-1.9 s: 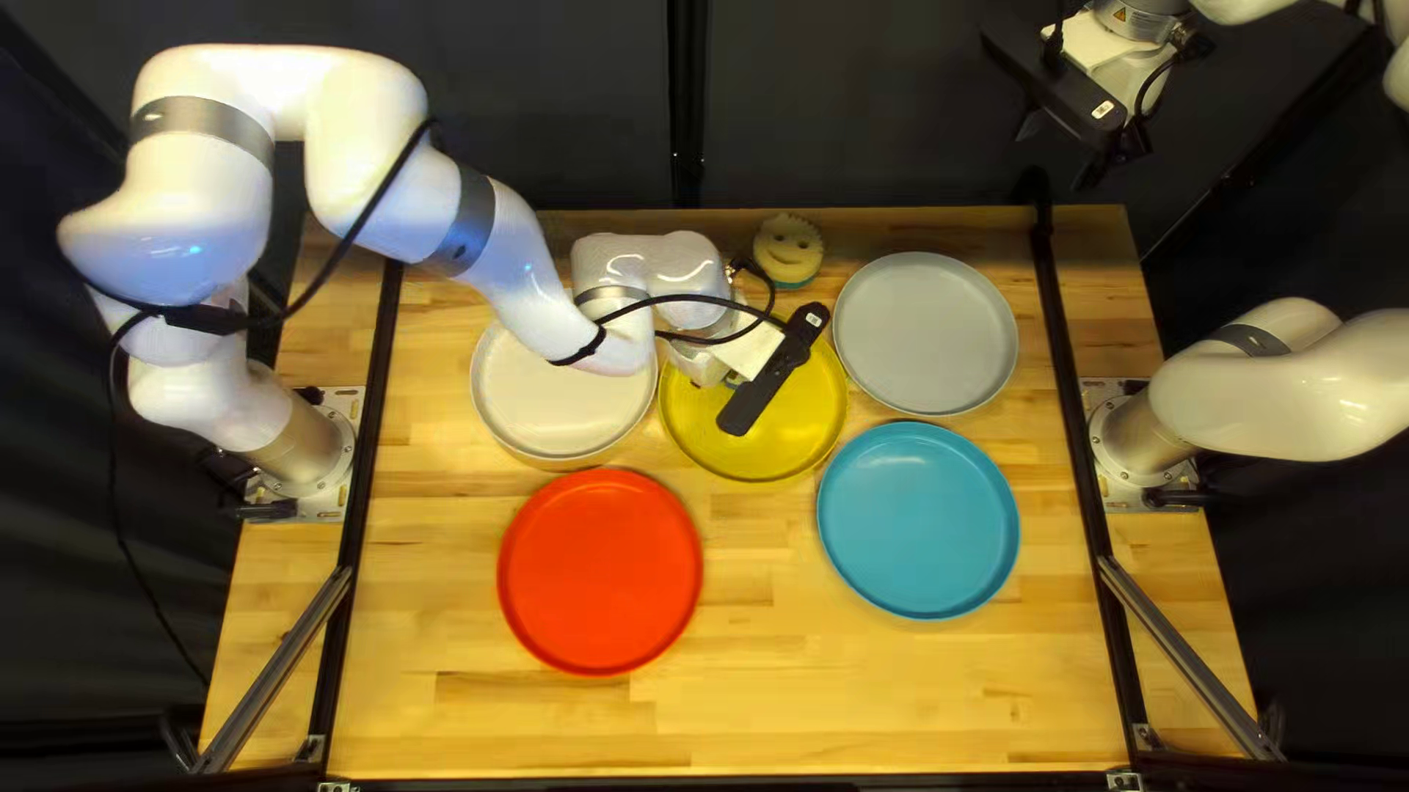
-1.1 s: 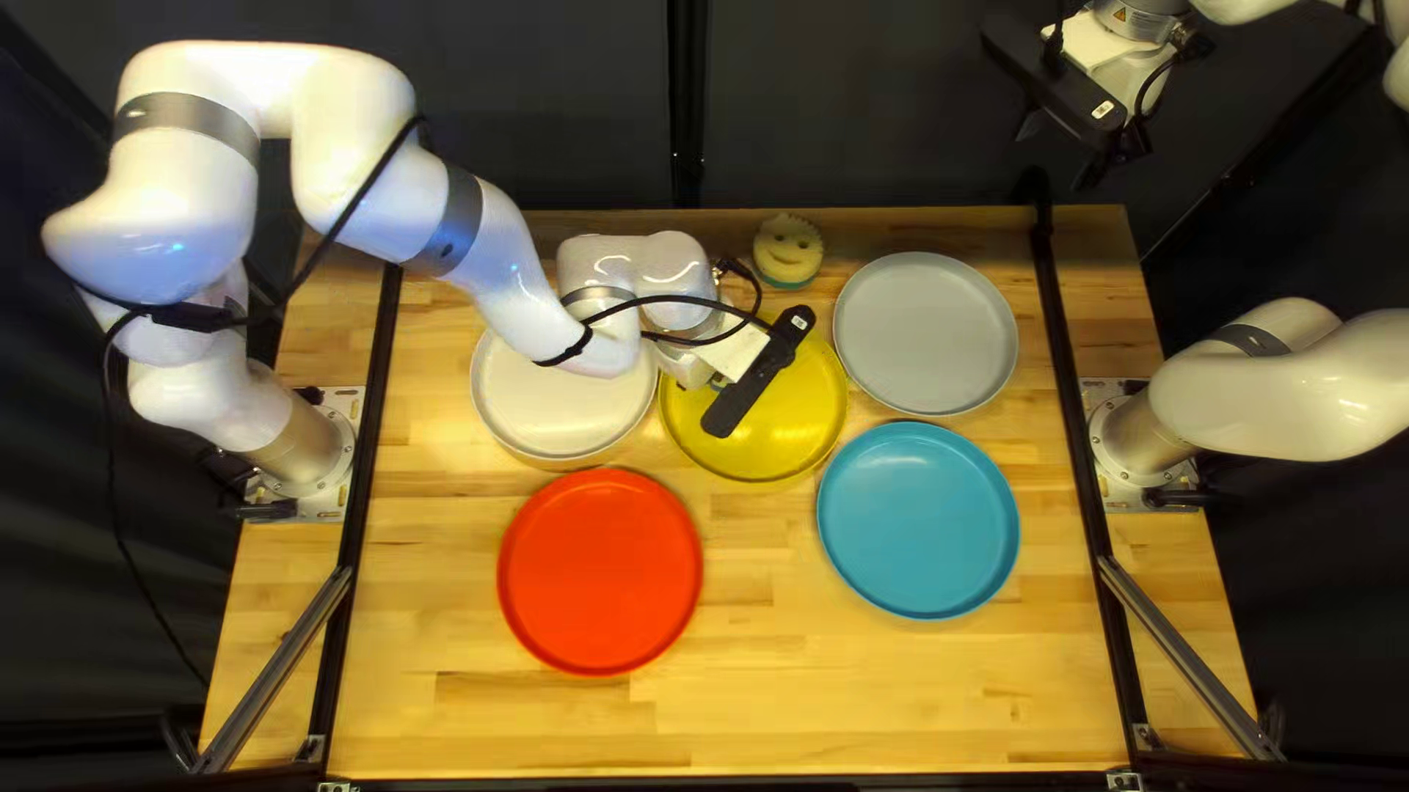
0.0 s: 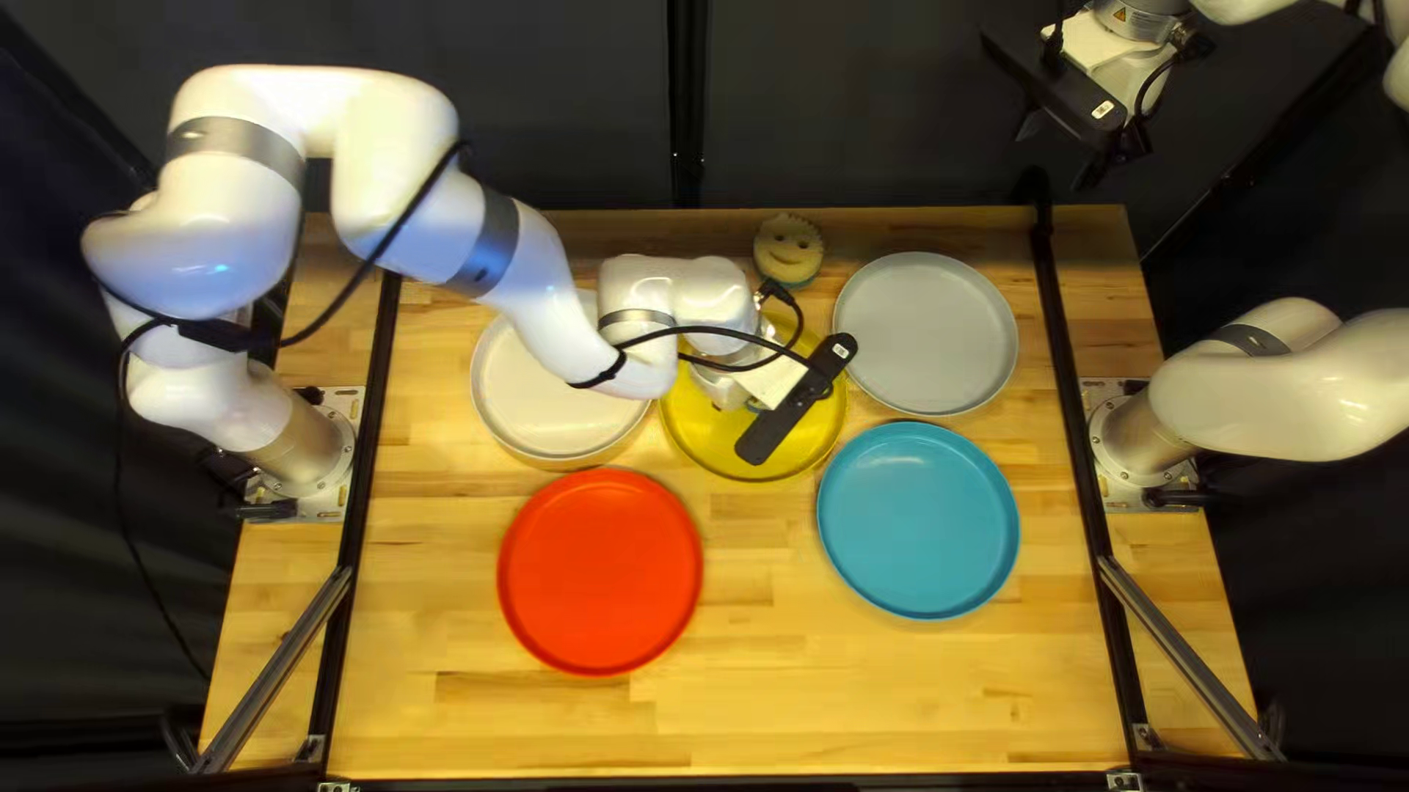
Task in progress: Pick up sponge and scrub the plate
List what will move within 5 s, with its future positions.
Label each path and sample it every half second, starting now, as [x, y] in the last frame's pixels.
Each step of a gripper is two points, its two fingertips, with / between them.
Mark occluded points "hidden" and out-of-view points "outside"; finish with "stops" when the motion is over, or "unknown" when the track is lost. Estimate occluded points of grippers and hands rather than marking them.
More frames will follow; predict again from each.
robot's left gripper: [745, 390]/[745, 390] [706, 388]/[706, 388] [758, 391]/[758, 391] [747, 395]/[747, 395] [708, 395]/[708, 395] [769, 407]/[769, 407] [725, 414]/[725, 414] [697, 422]/[697, 422] [766, 422]/[766, 422] [731, 433]/[731, 433] [712, 444]/[712, 444]

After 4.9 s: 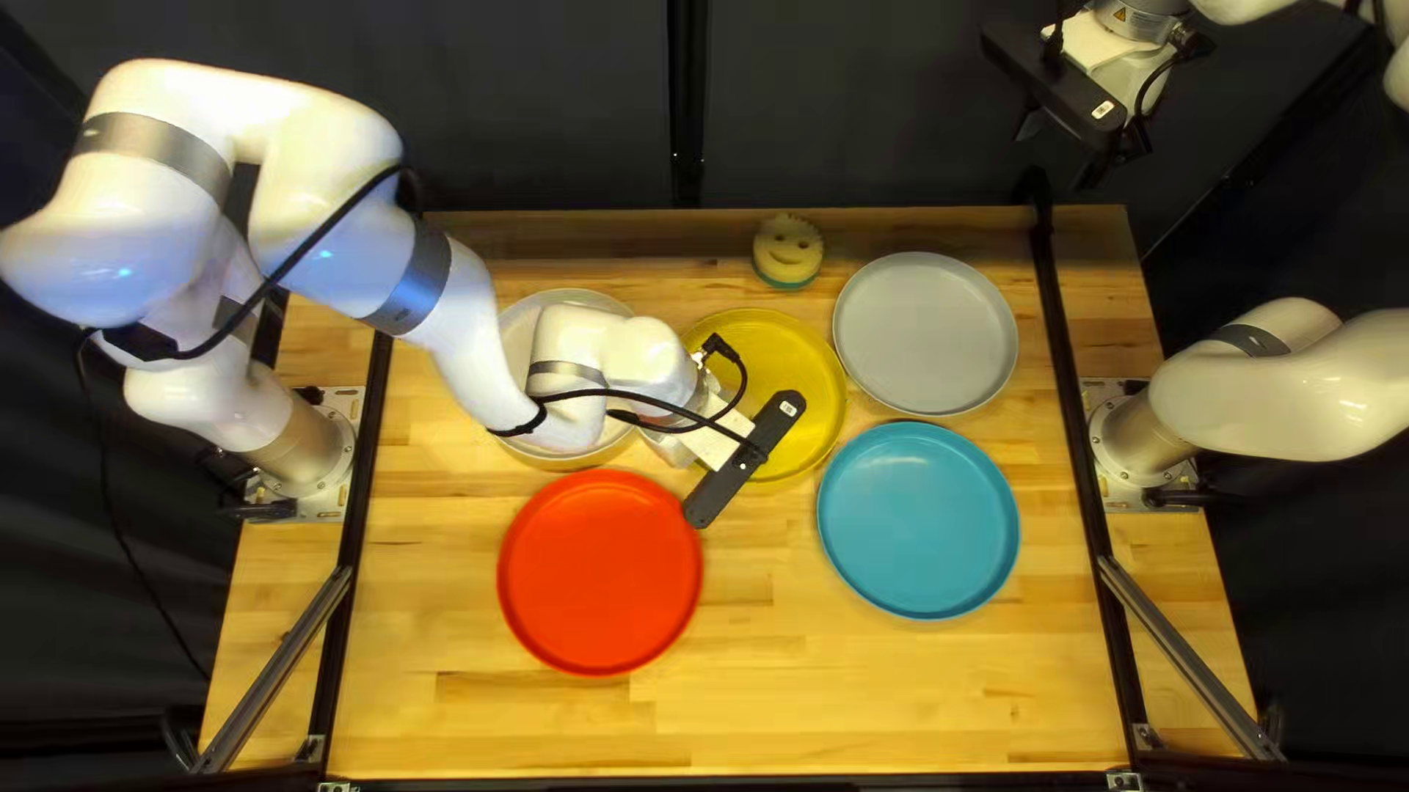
robot's left gripper: [703, 443]/[703, 443] [758, 451]/[758, 451] [712, 442]/[712, 442] [705, 425]/[705, 425] [758, 418]/[758, 418] [698, 411]/[698, 411] [728, 406]/[728, 406] [752, 405]/[752, 405] [706, 383]/[706, 383] [746, 376]/[746, 376] [727, 373]/[727, 373]

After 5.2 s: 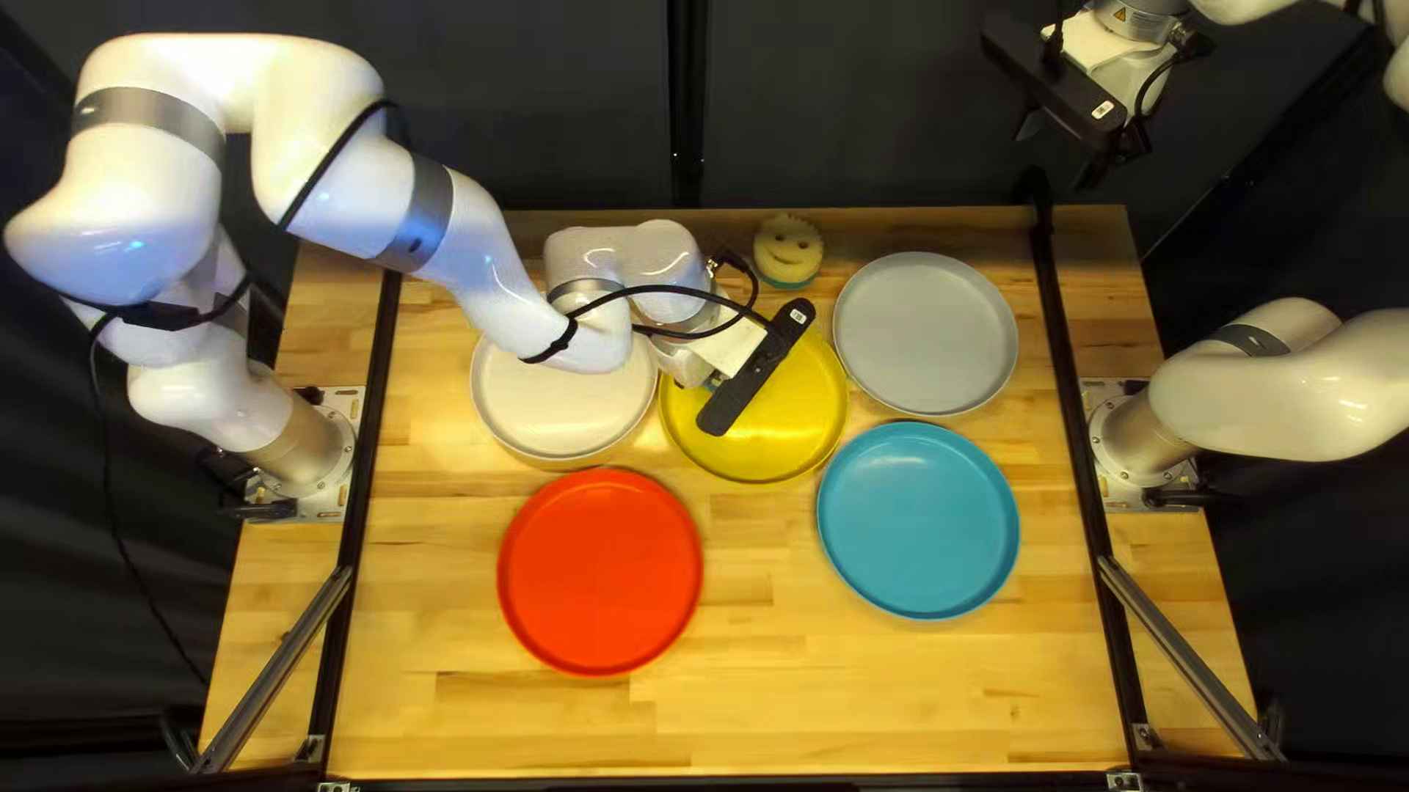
robot's left gripper: [710, 370]/[710, 370] [734, 371]/[734, 371] [718, 412]/[718, 412] [696, 412]/[696, 412] [711, 393]/[711, 393] [716, 446]/[716, 446] [748, 384]/[748, 384] [746, 405]/[746, 405] [750, 429]/[750, 429] [748, 405]/[748, 405] [644, 380]/[644, 380]

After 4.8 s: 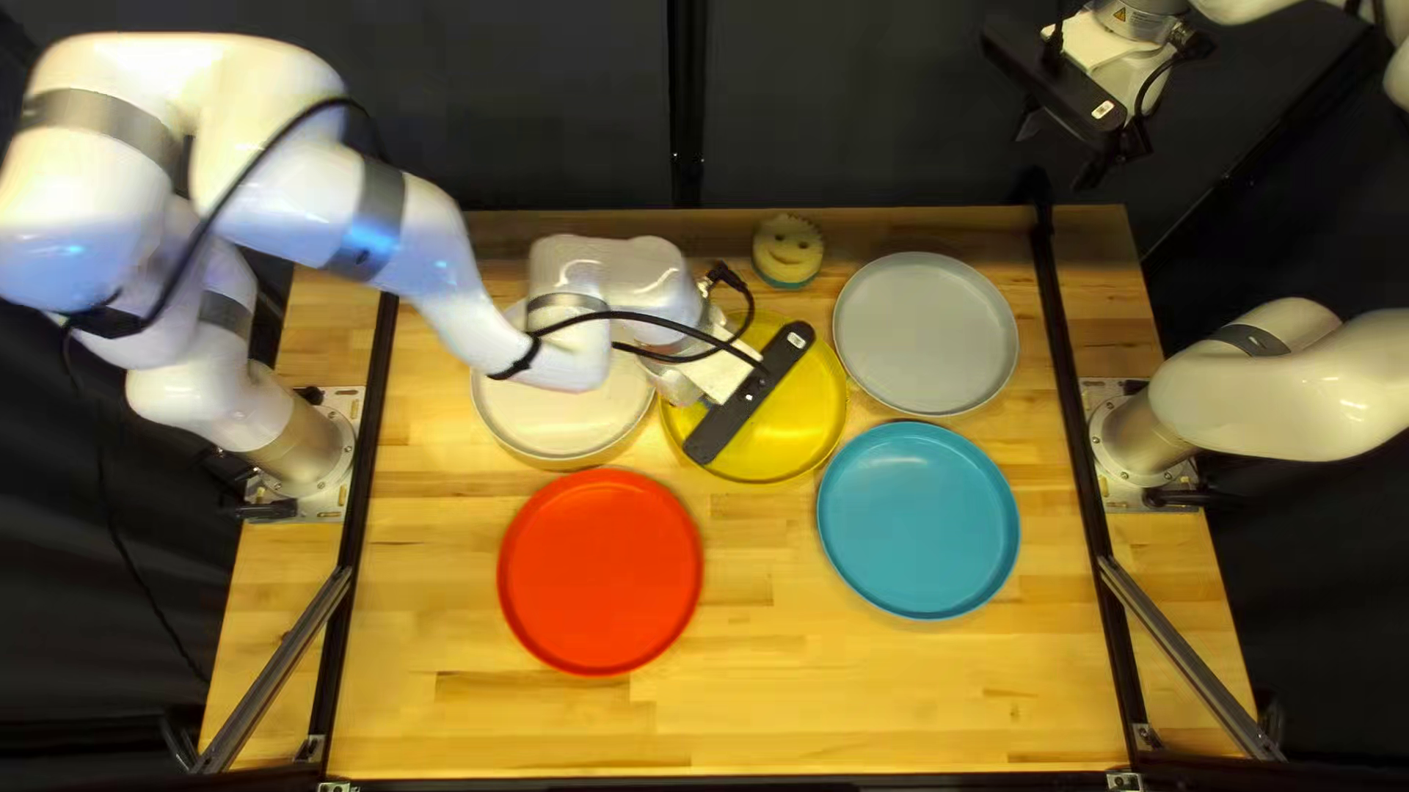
robot's left gripper: [706, 386]/[706, 386] [587, 396]/[587, 396] [563, 420]/[563, 420] [569, 423]/[569, 423] [539, 427]/[539, 427] [594, 406]/[594, 406] [548, 409]/[548, 409] [524, 413]/[524, 413] [594, 387]/[594, 387] [541, 386]/[541, 386] [555, 382]/[555, 382]

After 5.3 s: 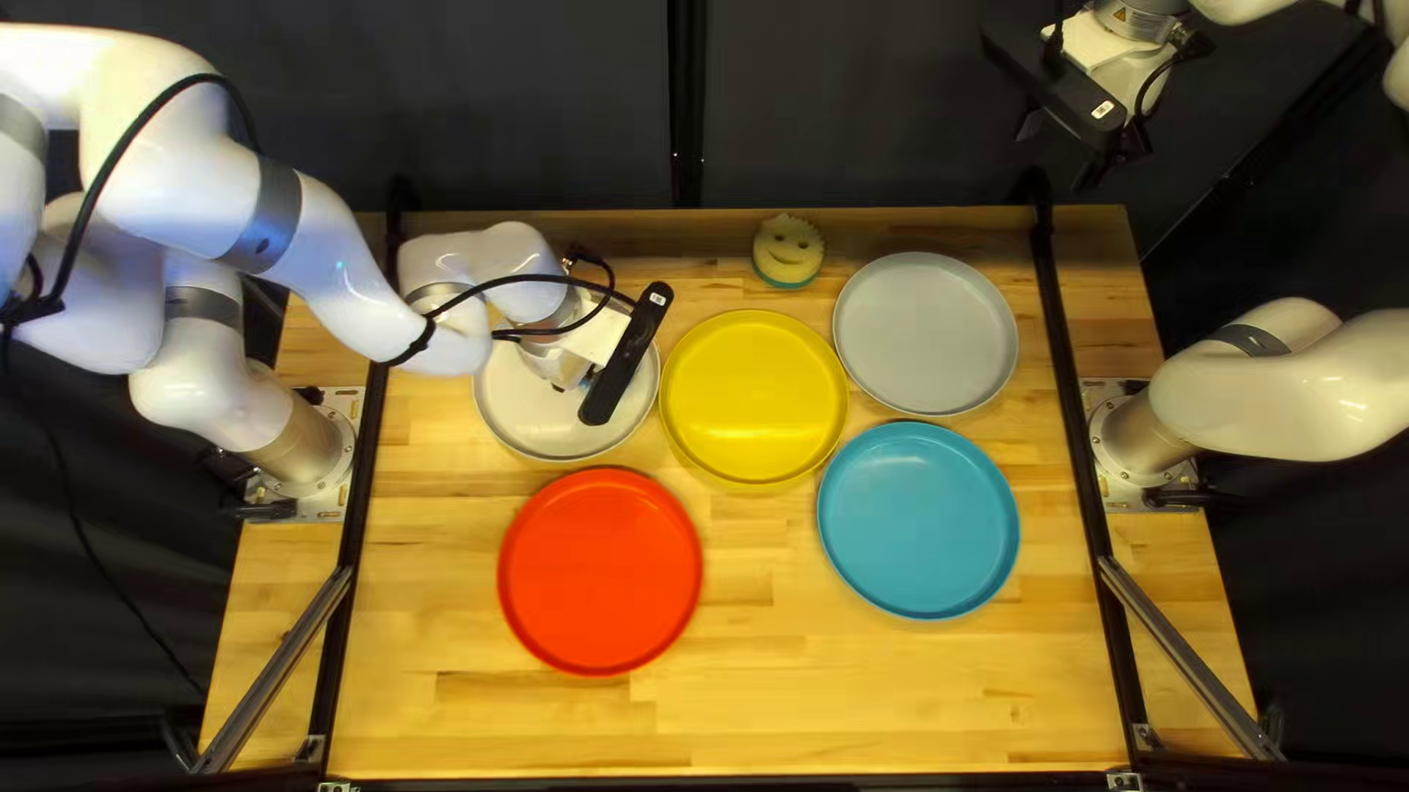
yellow and blue sponge: [581, 356] hidden [559, 334] hidden hidden hidden hidden [561, 339] [552, 340] [544, 340] [535, 341]
robot's left gripper: [588, 372]/[588, 372] [554, 368]/[554, 368] [560, 350]/[560, 350] [576, 406]/[576, 406] [581, 399]/[581, 399] [585, 387]/[585, 387] [559, 422]/[559, 422] [562, 353]/[562, 353] [565, 399]/[565, 399] [538, 427]/[538, 427] [530, 361]/[530, 361]

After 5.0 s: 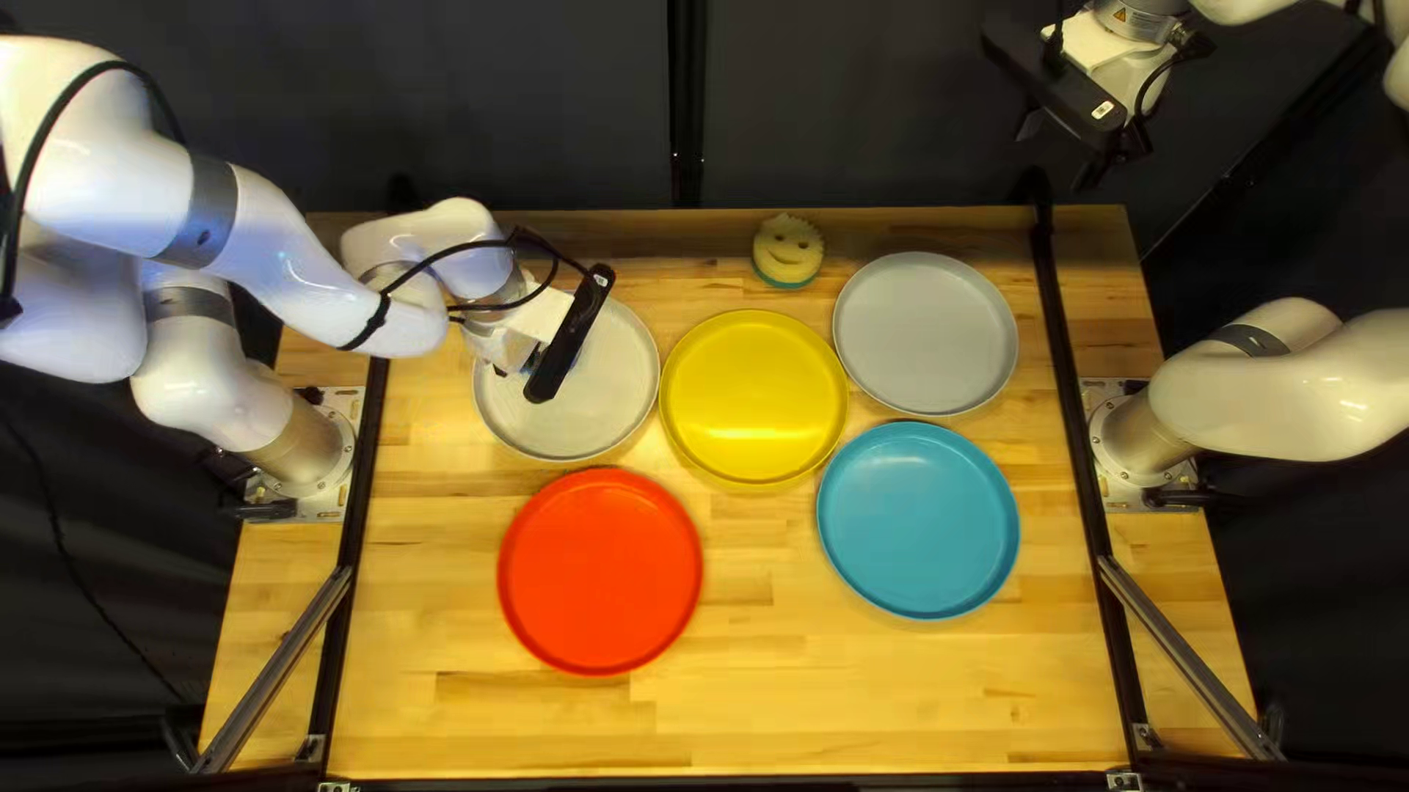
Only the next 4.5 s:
yellow and blue sponge: [535, 341] [531, 344] [526, 346] [524, 348] hidden hidden [570, 359] hidden hidden [608, 484]
robot's left gripper: [530, 360]/[530, 360] [523, 411]/[523, 411] [508, 402]/[508, 402] [525, 361]/[525, 361] [539, 427]/[539, 427] [550, 397]/[550, 397] [566, 351]/[566, 351] [569, 436]/[569, 436] [585, 504]/[585, 504] [597, 542]/[597, 542]

